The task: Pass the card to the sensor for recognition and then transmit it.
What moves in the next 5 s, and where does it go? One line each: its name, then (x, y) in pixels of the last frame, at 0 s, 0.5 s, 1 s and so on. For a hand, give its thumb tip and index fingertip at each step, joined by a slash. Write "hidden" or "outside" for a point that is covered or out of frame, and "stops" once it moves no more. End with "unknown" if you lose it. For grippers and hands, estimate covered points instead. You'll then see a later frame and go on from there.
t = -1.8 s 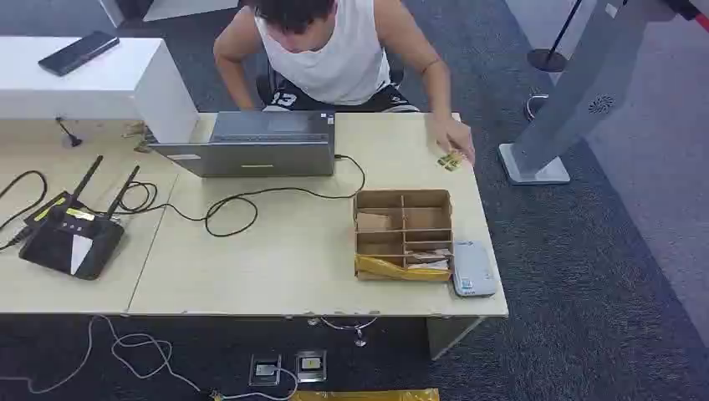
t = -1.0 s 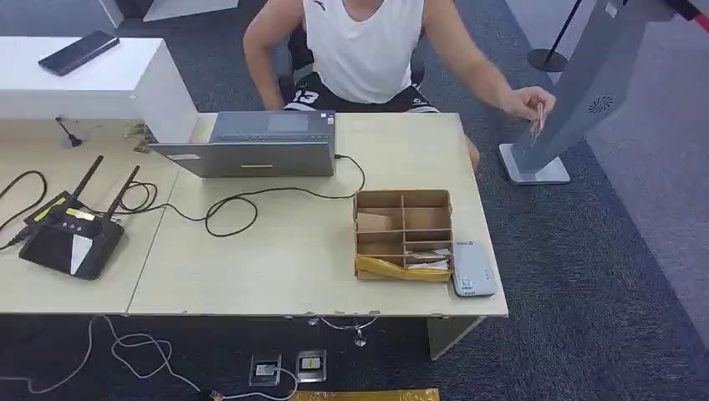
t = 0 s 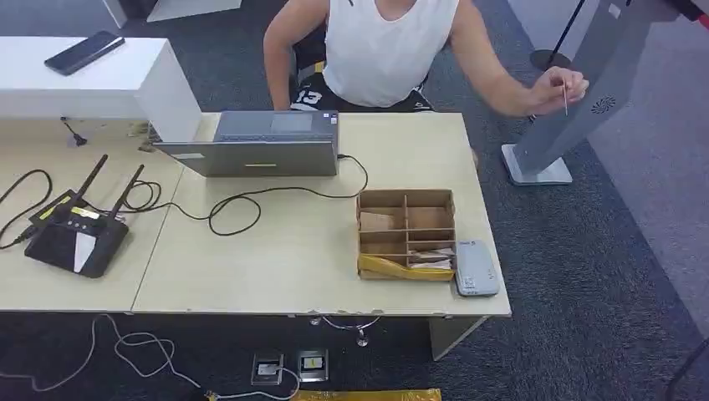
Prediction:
yellow patterned card: (565, 97) (554, 103) (571, 69) (515, 99) (513, 93) (512, 108) (513, 134) (518, 198) (506, 225) (492, 244) (491, 249)
hand (human) on the left: (562, 91)/(571, 90) (551, 94)/(558, 92) (551, 63)/(557, 54) (497, 92)/(503, 87) (495, 95)/(500, 91) (449, 121)/(455, 125) (413, 145)/(420, 154) (414, 160)/(420, 165) stops
right hand (five-fingered robot): outside outside (587, 109)/(616, 9) (518, 113)/(536, 25) (513, 97)/(516, 60) (514, 106)/(517, 82) (517, 128)/(518, 115) (521, 192)/(520, 183) (508, 218)/(508, 209) (494, 235)/(492, 227) (494, 240)/(492, 231)

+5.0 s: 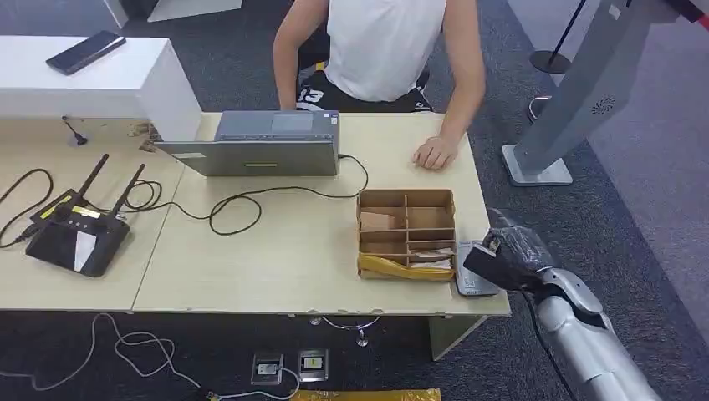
yellow patterned card: (491, 249) (505, 223) (532, 148) (536, 72) (489, 81) (445, 115) (417, 155) stops
hand (human) on the left: (413, 160)/(419, 165) (413, 160)/(419, 166) (428, 141)/(436, 153) (467, 102)/(479, 114) (478, 87)/(493, 90) (440, 112)/(454, 118) (431, 140)/(437, 144) stops
right hand (five-fingered robot): (494, 240)/(492, 231) (509, 216)/(506, 206) (537, 142)/(535, 130) (542, 65)/(540, 51) (496, 71)/(493, 58) (464, 80)/(478, 44) (444, 107)/(482, 34) (436, 167)/(468, 91) (423, 212)/(445, 135) (414, 240)/(430, 166) (412, 255)/(425, 187)

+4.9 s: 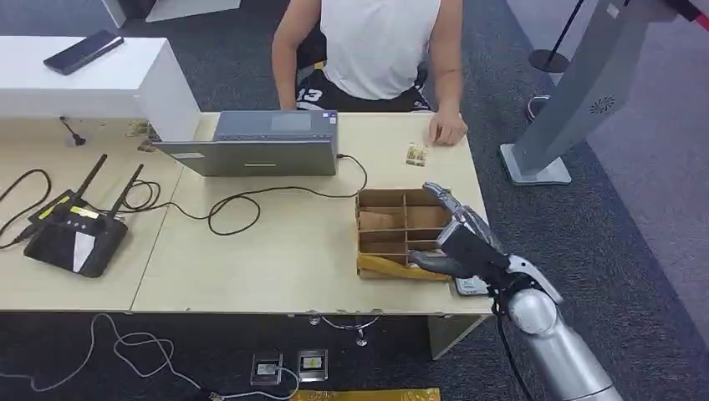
pale pink card: (429, 255) (429, 255) (429, 255) (429, 255) (429, 255) (429, 255) (428, 252) (428, 250) (431, 242) (468, 171) (500, 101)
hand (human) on the left: (430, 140)/(439, 143) (430, 140)/(438, 143) (430, 140)/(438, 143) (430, 140)/(438, 143) (430, 140)/(438, 143) (430, 140)/(438, 143) (430, 140)/(438, 143) (430, 140)/(438, 143) (430, 138)/(438, 141) (448, 106)/(451, 118) (469, 78)/(472, 91)
right hand (five-fingered robot): (410, 255)/(424, 185) (419, 256)/(428, 193) (427, 261)/(432, 201) (429, 269)/(432, 208) (424, 268)/(425, 209) (421, 263)/(420, 206) (424, 258)/(422, 227) (427, 253)/(422, 245) (435, 242)/(432, 230) (476, 171)/(476, 156) (512, 102)/(513, 84)

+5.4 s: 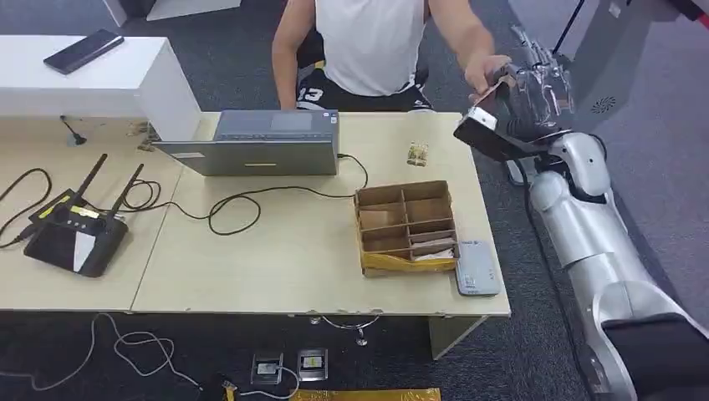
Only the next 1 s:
pale pink card: (490, 92) (477, 110) hidden
hand (human) on the left: (484, 90)/(501, 75) (474, 102)/(489, 101) (472, 138)/(485, 143)
right hand (five-fingered robot): (502, 92)/(501, 72) (486, 112)/(480, 95) (480, 132)/(490, 68)

